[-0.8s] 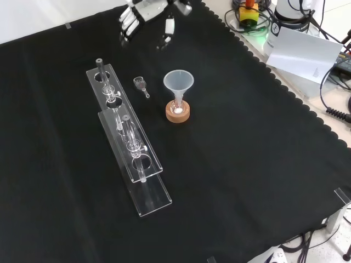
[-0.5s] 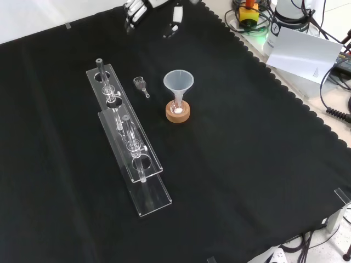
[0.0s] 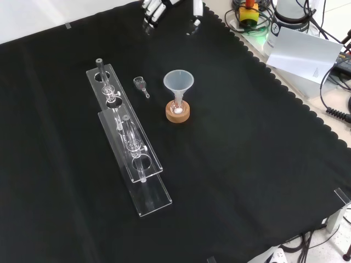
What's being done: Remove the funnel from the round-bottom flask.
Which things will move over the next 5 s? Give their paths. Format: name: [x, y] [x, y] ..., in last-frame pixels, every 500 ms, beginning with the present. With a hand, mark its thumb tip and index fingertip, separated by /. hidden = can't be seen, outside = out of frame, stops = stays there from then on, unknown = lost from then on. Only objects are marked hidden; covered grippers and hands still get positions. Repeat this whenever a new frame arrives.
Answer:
translucent plastic funnel: [178, 86] [178, 86] [178, 86] [178, 86] [178, 86] [178, 86] [178, 86] [179, 86] [179, 85] [179, 84] [177, 74]
white five-fingered robot hand: [189, 34]/[149, 34] [202, 50]/[157, 54] [202, 63]/[157, 69] [203, 71]/[159, 79] [201, 75]/[158, 83] [200, 79]/[156, 87] [199, 84]/[155, 92] [197, 85]/[157, 92] [196, 85]/[158, 92] [194, 84]/[160, 91] [192, 75]/[157, 80]

